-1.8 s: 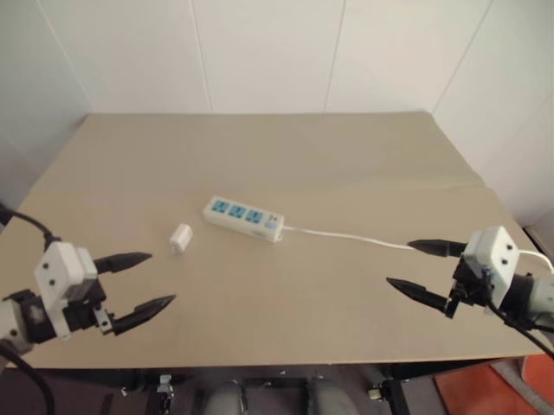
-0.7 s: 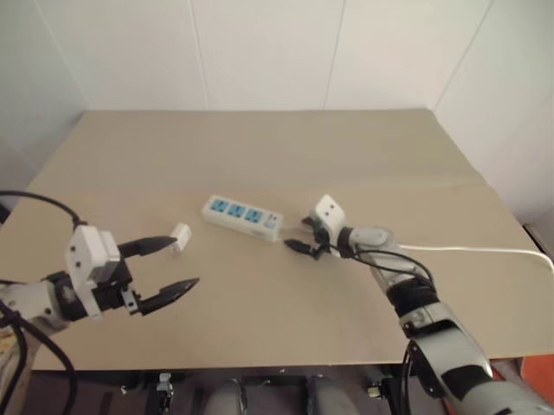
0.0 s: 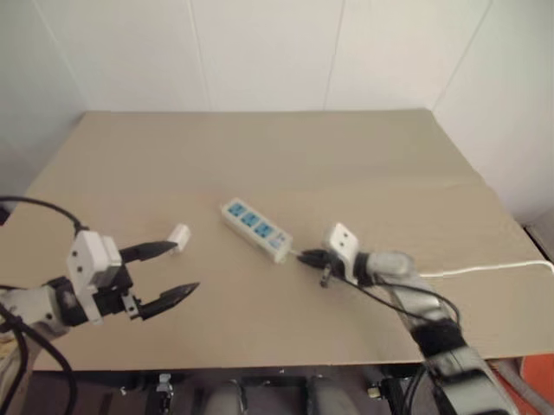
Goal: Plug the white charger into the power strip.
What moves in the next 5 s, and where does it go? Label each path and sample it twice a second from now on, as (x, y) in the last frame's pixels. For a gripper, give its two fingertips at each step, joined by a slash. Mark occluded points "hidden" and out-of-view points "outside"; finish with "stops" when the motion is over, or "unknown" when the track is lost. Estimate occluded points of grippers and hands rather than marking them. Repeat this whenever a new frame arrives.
white power strip with blue sockets: (256, 230) (261, 252) (261, 252) (260, 252) (253, 252) (250, 253) (261, 267) (261, 282) stops
left gripper: (178, 244)/(200, 283) (181, 242)/(203, 282) (181, 242)/(203, 281) (181, 242)/(202, 283) (183, 241)/(203, 282) (181, 236)/(202, 276) (164, 203)/(189, 235) (164, 185)/(186, 207) (164, 205)/(195, 216) (162, 225)/(193, 233) (167, 231)/(189, 235)
right gripper: (300, 252)/(296, 258) (314, 257)/(304, 276) (294, 245)/(274, 271) (285, 248)/(262, 273) (279, 249)/(256, 271) (276, 250)/(256, 273) (287, 256)/(276, 286) (287, 263)/(282, 298) stops

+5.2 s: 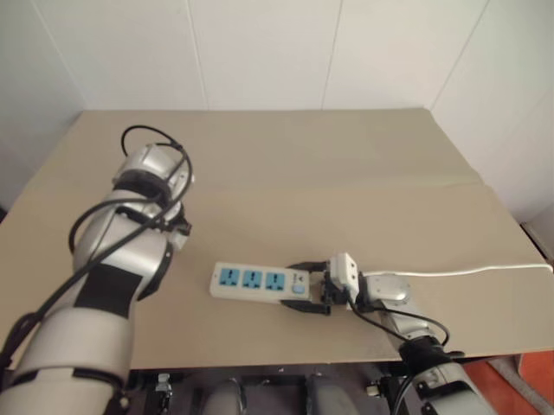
white power strip with blue sockets: (260, 283) (260, 287) (255, 293) (254, 293) (254, 293) (254, 294) (256, 295) (256, 295) (255, 295) stops
white charger: (179, 237) (194, 188) (249, 169) (267, 265) (277, 273) (276, 278) (277, 284) (275, 287) (272, 290) (267, 293) (264, 295)
left gripper: (170, 232)/(188, 234) (185, 180)/(203, 182) (253, 152)/(261, 164) (271, 250)/(275, 269) (281, 258)/(287, 276) (280, 264)/(286, 279) (280, 271)/(286, 286) (278, 274)/(284, 291) (275, 277)/(281, 294) (270, 280)/(277, 297) (267, 283)/(272, 300)
right gripper: (285, 267)/(280, 302) (285, 270)/(280, 305) (280, 273)/(276, 309) (280, 273)/(276, 309) (280, 273)/(275, 309) (280, 274)/(276, 310) (282, 275)/(277, 310) (281, 275)/(278, 310) (280, 275)/(276, 310) (278, 275)/(274, 311) (276, 278)/(273, 313)

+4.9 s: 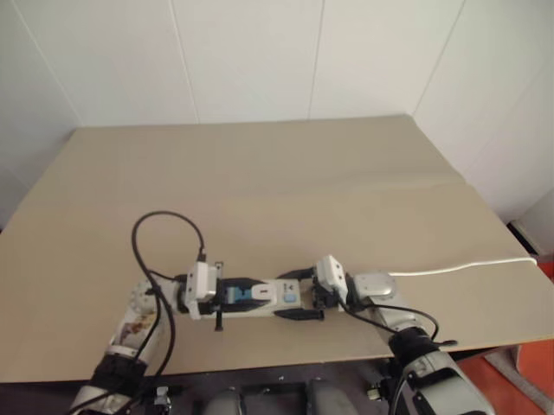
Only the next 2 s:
white power strip with blue sockets: (252, 298) (253, 298) (255, 297) (259, 297) (265, 296)
white charger: (264, 295) (266, 295) (269, 295) (274, 295) (280, 292)
left gripper: (267, 283)/(272, 300) (268, 282)/(274, 300) (260, 281)/(261, 313) (241, 262)/(244, 302) (227, 256)/(229, 298)
right gripper: (276, 278)/(273, 313) (277, 278)/(274, 313) (280, 278)/(276, 313) (287, 277)/(285, 314) (310, 275)/(307, 312)

